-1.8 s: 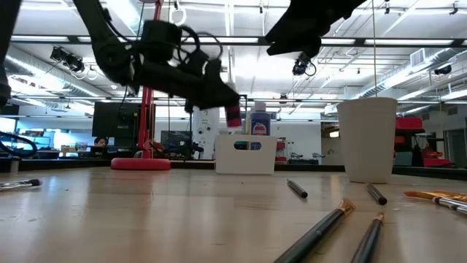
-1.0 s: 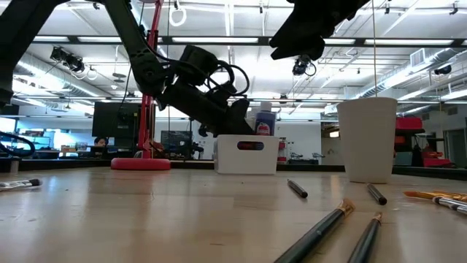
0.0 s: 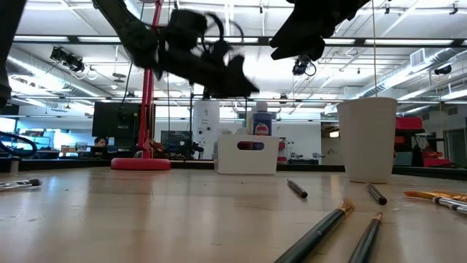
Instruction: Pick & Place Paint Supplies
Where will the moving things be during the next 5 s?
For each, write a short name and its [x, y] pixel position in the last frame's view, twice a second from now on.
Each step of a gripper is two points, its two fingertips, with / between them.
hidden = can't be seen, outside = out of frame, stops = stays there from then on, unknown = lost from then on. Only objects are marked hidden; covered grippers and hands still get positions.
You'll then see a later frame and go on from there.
light blue paint bottle: hidden hidden hidden hidden hidden hidden hidden [348, 71] [260, 69] [239, 87] [236, 111]
robot's left gripper: [250, 96]/[259, 92] [243, 61]/[247, 53] [243, 61]/[248, 48] [246, 53]/[252, 41] [246, 54]/[252, 41] [246, 54]/[252, 41] [246, 54]/[252, 41] [246, 54]/[252, 41] [247, 50]/[253, 38] [235, 44]/[241, 33] [206, 19]/[209, 8]
robot's right gripper: [273, 45]/[273, 56] [304, 20]/[294, 40] [417, 4]/[389, 28] [442, 57]/[416, 71] outside/[458, 88] outside outside [363, 48]/[345, 49] [270, 56]/[270, 54] [242, 85]/[242, 82] [240, 103]/[241, 100]

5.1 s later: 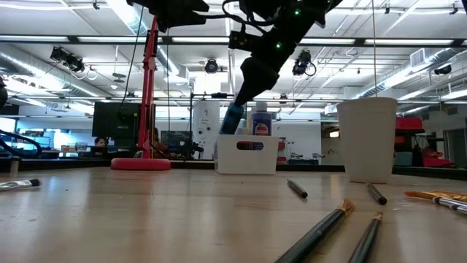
light blue paint bottle: [235, 115] [242, 121] [243, 123] [247, 136] [250, 145] [250, 146] [251, 147] [251, 147] [251, 147] [250, 146] [247, 145]
robot's left gripper: [206, 21]/[208, 10] [207, 23]/[210, 12] [207, 23]/[210, 12] [207, 24]/[210, 13] [207, 24]/[210, 13] [206, 27]/[208, 17] stops
robot's right gripper: [237, 104]/[238, 101] [245, 113]/[244, 110] [245, 116]/[244, 115] [255, 127]/[254, 127] [252, 138]/[252, 137] [253, 130]/[252, 127] [264, 125]/[260, 120] [278, 127]/[277, 124] [277, 128]/[277, 128] [271, 137]/[271, 137] [263, 134]/[263, 134]

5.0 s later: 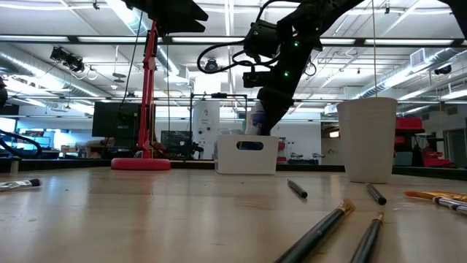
flat orange-bristled paintbrush: [456, 197] [456, 197] [456, 197] [456, 197] [456, 197] [456, 197] [456, 197] [456, 197] [456, 196] [455, 183] [437, 144]
robot's left gripper: [205, 29]/[207, 19] [205, 29]/[207, 19] [205, 28]/[207, 18] [207, 24]/[208, 10] [212, 42]/[215, 31] [217, 61]/[220, 50] [221, 53]/[225, 42] [227, 39]/[232, 26] [229, 34]/[234, 19] stops
robot's right gripper: [263, 134]/[263, 134] [263, 126]/[263, 126] [269, 53]/[269, 53] outside outside [417, 53]/[409, 69] outside outside outside outside [394, 85]/[394, 85]

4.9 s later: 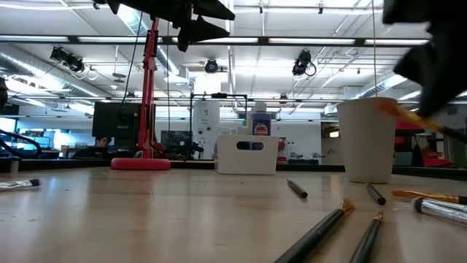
flat orange-bristled paintbrush: [451, 132] [390, 185] [387, 184] [388, 185] [388, 185] [388, 185] [372, 117] [347, 40] [351, 97] [360, 125] [358, 131]
black pen: [376, 194] [356, 193] [354, 192] [359, 193] [359, 193] [359, 193] [355, 192] [359, 192] stops
robot's right gripper: [421, 111]/[421, 111] [349, 19]/[349, 19] [318, 118]/[313, 122] [318, 159]/[314, 158] [313, 161]/[308, 163] [315, 187]/[312, 186] [304, 100]/[303, 102] [314, 16]/[314, 16] [316, 62]/[317, 62] [308, 54]/[313, 55] [304, 46]/[306, 46]

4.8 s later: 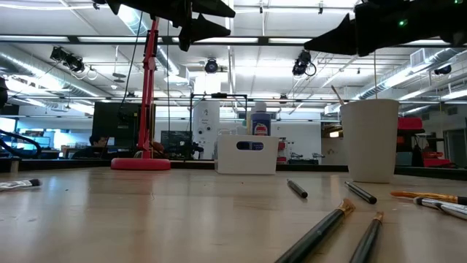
robot's left gripper: [230, 32]/[234, 16] [230, 31]/[235, 16] [209, 66]/[217, 57] [164, 77]/[177, 69] [143, 151]/[160, 152] [115, 159]/[133, 160] outside/[21, 147] [4, 181]/[39, 183] [28, 185]/[50, 186] [56, 185]/[56, 185] [70, 182]/[77, 183]
robot's right gripper: [304, 46]/[306, 47] [304, 45]/[306, 45] [304, 45]/[306, 45] [303, 48]/[305, 48] [299, 40]/[300, 42] [295, 39]/[296, 40] stops

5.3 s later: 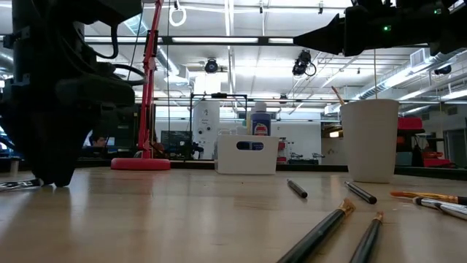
black-bristled paintbrush with silver ferrule: [10, 186] [10, 186] [36, 173] [149, 104] [277, 23] [306, 20] [305, 21] [332, 30] [350, 96] [359, 134] [359, 137]
robot's left gripper: [43, 184]/[57, 186] [9, 188]/[27, 190] [61, 183]/[62, 183] [193, 84]/[193, 84] outside outside outside outside [357, 57]/[358, 56] [356, 25]/[361, 19] outside
robot's right gripper: [293, 41]/[295, 41] [294, 41]/[295, 41] [294, 41]/[295, 41] [294, 37]/[295, 38] [338, 54]/[347, 49] [341, 28]/[346, 29] outside outside outside outside outside

